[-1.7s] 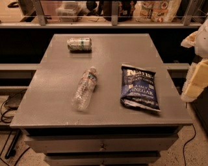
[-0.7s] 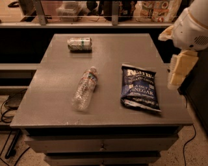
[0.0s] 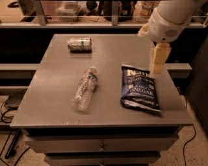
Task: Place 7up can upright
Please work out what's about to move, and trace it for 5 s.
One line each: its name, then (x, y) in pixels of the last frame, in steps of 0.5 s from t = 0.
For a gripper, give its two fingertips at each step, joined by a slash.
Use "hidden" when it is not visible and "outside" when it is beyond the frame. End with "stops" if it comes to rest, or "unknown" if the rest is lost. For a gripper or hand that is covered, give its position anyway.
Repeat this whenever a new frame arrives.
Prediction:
robot gripper with yellow padded fingers: (154, 76)/(138, 35) (141, 64)/(129, 25) (134, 60)/(124, 22) (129, 58)/(119, 22) (120, 55)/(109, 21) (111, 53)/(100, 20) (102, 53)/(89, 19) (94, 52)/(81, 20) (90, 52)/(78, 20) (88, 54)/(76, 23) (85, 55)/(74, 25)

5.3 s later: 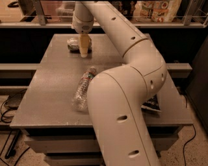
silver and green 7up can: (80, 44) (80, 45) (83, 47) (82, 45) (83, 43) (84, 42) (85, 36) (87, 31) (89, 27) (94, 27) (99, 30)
robot gripper with yellow padded fingers: (84, 56)/(73, 27) (82, 57)/(73, 31) (80, 54)/(75, 39) (78, 52)/(75, 38) (79, 49)/(75, 36) (80, 48)/(76, 34) (81, 42)/(76, 27) (83, 36)/(79, 22) (84, 31)/(82, 16) (90, 31)/(88, 16) (92, 33)/(93, 18)

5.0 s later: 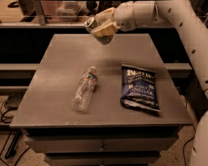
silver and green 7up can: (99, 30) (100, 35) (100, 37) (100, 38) (100, 40) (101, 42) (101, 43) (101, 45) stops
robot gripper with yellow padded fingers: (92, 33)/(93, 18) (93, 38)/(97, 23) (93, 39)/(98, 25) (93, 39)/(99, 27) (94, 40)/(100, 29) (95, 42)/(101, 31) (95, 43)/(101, 33) (95, 45)/(102, 36) (96, 47)/(103, 37) (96, 48)/(104, 38) (97, 48)/(105, 39)

